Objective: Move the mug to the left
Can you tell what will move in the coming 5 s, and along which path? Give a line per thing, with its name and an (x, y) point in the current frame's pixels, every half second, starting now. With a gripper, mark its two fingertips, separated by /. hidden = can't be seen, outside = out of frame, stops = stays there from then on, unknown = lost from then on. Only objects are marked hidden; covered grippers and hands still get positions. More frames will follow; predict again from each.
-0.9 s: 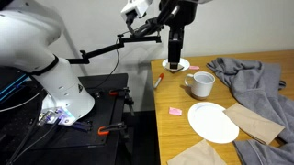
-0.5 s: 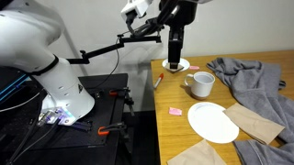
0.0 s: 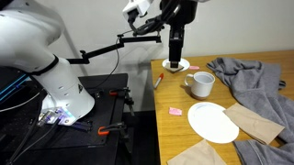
gripper: (175, 67)/(176, 49) (182, 65)/(182, 48) (194, 72)/(192, 56) (201, 80)/(198, 65) (206, 87)/(200, 72) (208, 89)/(200, 74) (208, 90)/(200, 76) (211, 92)/(202, 78) (215, 96)/(205, 83) (211, 96)/(206, 89) (208, 93)/(207, 92)

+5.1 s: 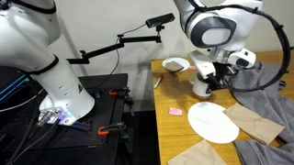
white ceramic mug: (203, 85) (204, 83) (209, 72) (210, 70) (211, 68) (211, 66) (208, 68) (206, 69) stops
gripper: (208, 93)/(207, 92) (209, 91)/(208, 90) (215, 82)/(214, 80) (219, 72)/(218, 71) (221, 71)/(219, 70) (219, 72)/(217, 71) (215, 73)/(214, 72) (213, 75)/(211, 74) (217, 74)/(210, 69) (223, 65)/(210, 58) (223, 55)/(210, 47)

